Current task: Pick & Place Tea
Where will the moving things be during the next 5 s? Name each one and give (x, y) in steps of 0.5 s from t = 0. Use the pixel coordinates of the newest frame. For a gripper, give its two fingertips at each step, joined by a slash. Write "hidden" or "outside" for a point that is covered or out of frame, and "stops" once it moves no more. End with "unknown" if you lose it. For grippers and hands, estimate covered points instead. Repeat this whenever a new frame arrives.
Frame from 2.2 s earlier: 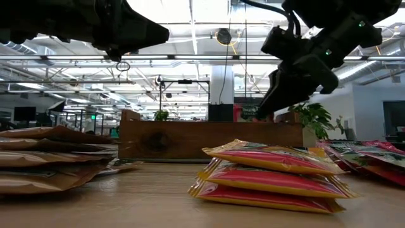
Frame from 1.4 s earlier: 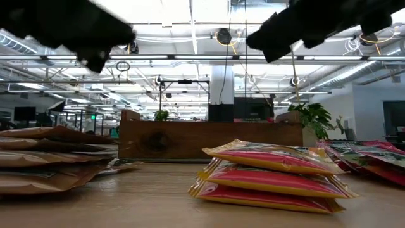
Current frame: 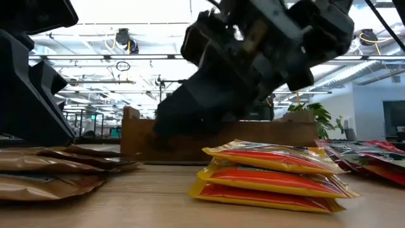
tan cinnamon apple tea packet: (66, 153) (66, 153) (66, 149) (66, 147) (71, 144) (81, 141) (95, 135) (103, 129) (106, 121) (123, 75) hidden
yellow and red tea packet: (273, 158) (273, 158) (273, 158) (270, 157) (253, 155) (258, 159) (289, 168) (299, 176) (304, 179) stops
yellow and red tea packet: (276, 179) (276, 179) (276, 179) (274, 179) (259, 178) (259, 180) (273, 182) (267, 182) stops
yellow and red tea packet: (266, 195) (266, 195) (266, 195) (266, 195) (252, 194) (237, 190) (239, 187) (233, 187) stops
tan cinnamon apple tea packet: (63, 158) (63, 158) (58, 155) (56, 154) (59, 150) (62, 148) (71, 142) (81, 135) (87, 148) (100, 163) (101, 163)
tan cinnamon apple tea packet: (41, 164) (41, 164) (41, 166) (41, 167) (44, 163) (44, 159) (43, 150) (44, 140) (36, 157) (28, 175) (28, 175)
tan cinnamon apple tea packet: (37, 185) (37, 185) (38, 191) (38, 193) (37, 187) (36, 182) (40, 177) (41, 171) (36, 187) (30, 204) (30, 204)
left gripper: (66, 146)/(75, 139) (68, 146)/(76, 140) (75, 141)/(83, 134) (67, 133)/(76, 125) (52, 135)/(62, 127) (48, 149)/(59, 142) (57, 146)/(67, 139) (60, 142)/(71, 136) (67, 123)/(75, 115) (113, 41)/(117, 37) (168, 26)/(155, 14)
right gripper: (156, 132)/(158, 114) (157, 133)/(158, 117) (158, 99)/(157, 90) (161, 115)/(158, 108) (162, 149)/(158, 139) (157, 150)/(152, 138) (152, 144)/(146, 125) (147, 140)/(146, 119) (149, 122)/(149, 109) (163, 72)/(161, 64) outside

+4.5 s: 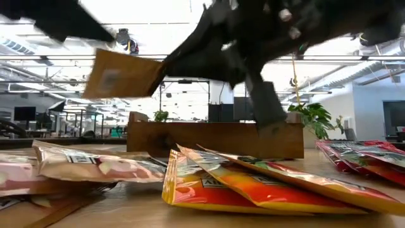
tan cinnamon apple tea packet: (123, 75) hidden hidden hidden hidden (245, 8) (250, 23) (255, 38) (258, 42) (259, 35) (259, 42)
tan cinnamon apple tea packet: (100, 163) (101, 163) (102, 163) (104, 164) (106, 165) stops
left gripper: (109, 42)/(115, 39) (165, 27)/(152, 15) (214, 11)/(187, 0) (246, 10)/(214, 0) (268, 36)/(236, 0) (277, 50)/(250, 4) (278, 46)/(259, 15) (279, 42)/(267, 26) (279, 33)/(273, 27) (278, 30)/(273, 24) (277, 42)/(273, 36)
right gripper: (163, 72)/(161, 64) outside outside outside outside (272, 6)/(269, 0) outside outside outside (295, 10)/(291, 4) (286, 34)/(282, 27)

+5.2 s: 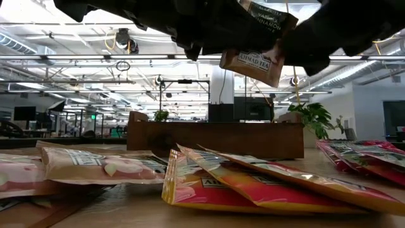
tan cinnamon apple tea packet: (259, 42) (258, 38) (254, 56) (254, 55) (253, 56) (252, 57) (248, 68) (218, 72) (181, 76) (167, 98) (167, 102)
left gripper: (277, 42)/(273, 35) (275, 39)/(271, 34) (271, 55)/(268, 49) (271, 54)/(268, 49) (273, 56)/(270, 47) (276, 57)/(272, 46) (186, 41)/(191, 23) (123, 21)/(127, 15) (102, 10)/(107, 4) (80, 4)/(85, 0) (78, 4)/(82, 0)
right gripper: (280, 51)/(277, 41) (277, 37)/(272, 30) (276, 28)/(280, 10) (275, 34)/(271, 30) (271, 48)/(268, 42) (267, 61)/(266, 54) (262, 68)/(263, 63) (231, 69)/(231, 65) (192, 72)/(191, 67) (177, 93)/(176, 89) (178, 100)/(177, 96)

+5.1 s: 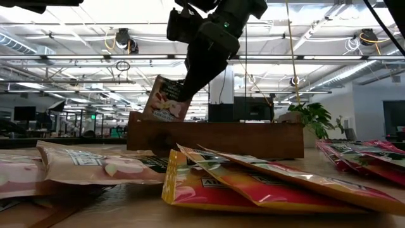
tan cinnamon apple tea packet: (168, 102) (170, 111) (166, 116) stops
left gripper: (78, 4)/(83, 0) (86, 7)/(90, 2) (95, 15)/(100, 7) (96, 21)/(100, 12) (100, 22)/(105, 13) (106, 20)/(111, 12) (131, 33)/(136, 28) (153, 67)/(157, 63) (149, 78)/(153, 75) (154, 100)/(158, 97) (161, 111)/(165, 108)
right gripper: (179, 101)/(177, 97) (181, 110)/(179, 107) (177, 117)/(175, 114) (180, 107)/(177, 104) (191, 82)/(187, 79) (220, 58)/(216, 52) (290, 57)/(288, 44) (302, 63)/(301, 58) (301, 59)/(300, 55) (300, 61)/(299, 57) (299, 63)/(298, 58)

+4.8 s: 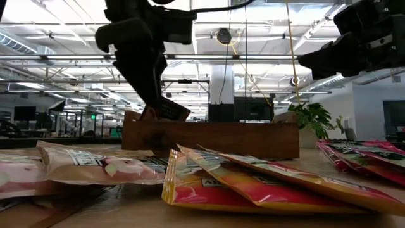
tan cinnamon apple tea packet: (162, 120) (168, 115) (167, 105) (165, 103) (163, 110) (161, 116) (160, 124) (160, 132) (160, 132) (160, 132) hidden
yellow and red tea packet: (304, 179) (304, 179) (304, 179) (304, 179) (304, 179) (304, 179) (304, 179) (304, 179) (304, 179) (304, 179) (319, 176)
left gripper: (157, 113)/(161, 110) (166, 109)/(171, 105) (166, 98)/(170, 94) (162, 96)/(166, 92) (159, 104)/(164, 100) (157, 111)/(162, 107) (157, 102)/(161, 95) (159, 81)/(162, 68) (199, 79)/(203, 65) (240, 77)/(245, 62) (250, 96)/(257, 82)
right gripper: (299, 63)/(298, 58) (299, 63)/(298, 58) (299, 63)/(298, 58) (299, 62)/(298, 58) (299, 61)/(298, 57) (299, 61)/(298, 57) (299, 60)/(298, 56) (299, 60)/(298, 56) (319, 61)/(315, 54) (339, 63)/(332, 52) (346, 65)/(337, 53)

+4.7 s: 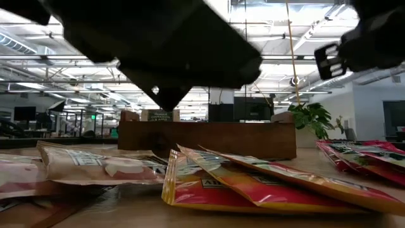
yellow and red tea packet: (304, 179) (329, 175) (353, 171) (375, 170) (380, 177) (382, 178) (383, 179) (381, 176) (378, 173) (339, 129) (299, 86)
yellow and red tea packet: (266, 182) (266, 178) (267, 174) (267, 170) (268, 170) (268, 170) (270, 169) (271, 168) (273, 168) (278, 172) (282, 176)
yellow and red tea packet: (231, 187) (233, 187) (235, 188) (237, 188) (239, 187) (239, 187) (239, 187) (240, 186) (242, 184) stops
tan cinnamon apple tea packet: (108, 166) (112, 167) (116, 168) (119, 169) (121, 169) (121, 169) (123, 169) (126, 169) (128, 168) (130, 168) (132, 167)
tan cinnamon apple tea packet: (28, 177) (30, 178) (31, 178) (32, 179) (33, 179) (33, 179) (34, 179) (37, 180) (39, 181) stops
left gripper: (256, 76)/(261, 60) (246, 110)/(254, 96) (235, 144)/(247, 132) (227, 171)/(241, 161) (228, 171)/(242, 161) (228, 171)/(242, 161) (228, 170)/(243, 160) (229, 170)/(243, 160) (230, 169)/(244, 159) (236, 142)/(248, 129) (241, 115)/(253, 99)
right gripper: (347, 63)/(339, 51) (346, 67)/(336, 54) (345, 70)/(334, 57) (348, 74)/(335, 61) (359, 89)/(341, 76) (348, 136)/(323, 124) (354, 149)/(329, 136) (358, 156)/(339, 144) (361, 163)/(348, 152) (333, 120)/(323, 108) (305, 76)/(298, 63)

